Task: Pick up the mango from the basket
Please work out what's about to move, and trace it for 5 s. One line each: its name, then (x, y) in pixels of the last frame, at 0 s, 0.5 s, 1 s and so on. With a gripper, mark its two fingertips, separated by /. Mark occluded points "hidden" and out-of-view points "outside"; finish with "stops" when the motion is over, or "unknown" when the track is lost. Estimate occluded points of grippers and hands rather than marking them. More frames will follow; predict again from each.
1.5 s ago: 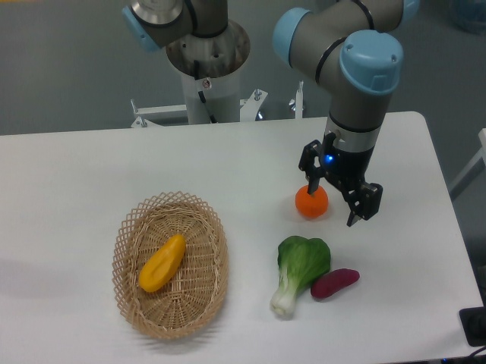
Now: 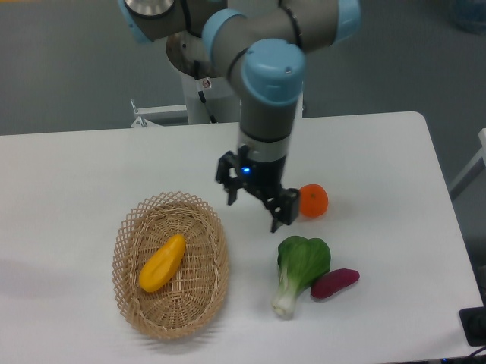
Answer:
yellow mango: (162, 263) (162, 263) (162, 263) (162, 263) (162, 263) (162, 264) (162, 266) (171, 267) (223, 252) (278, 227) (328, 201)
gripper: (275, 226)/(235, 201) (223, 244)/(185, 222) (188, 255)/(151, 237) (183, 265)/(148, 246) (184, 266)/(152, 246) (178, 267)/(157, 254) (174, 266)/(160, 257) (178, 268)/(164, 259) (225, 258)/(208, 250) (304, 219)/(287, 209) (346, 199)/(330, 188)

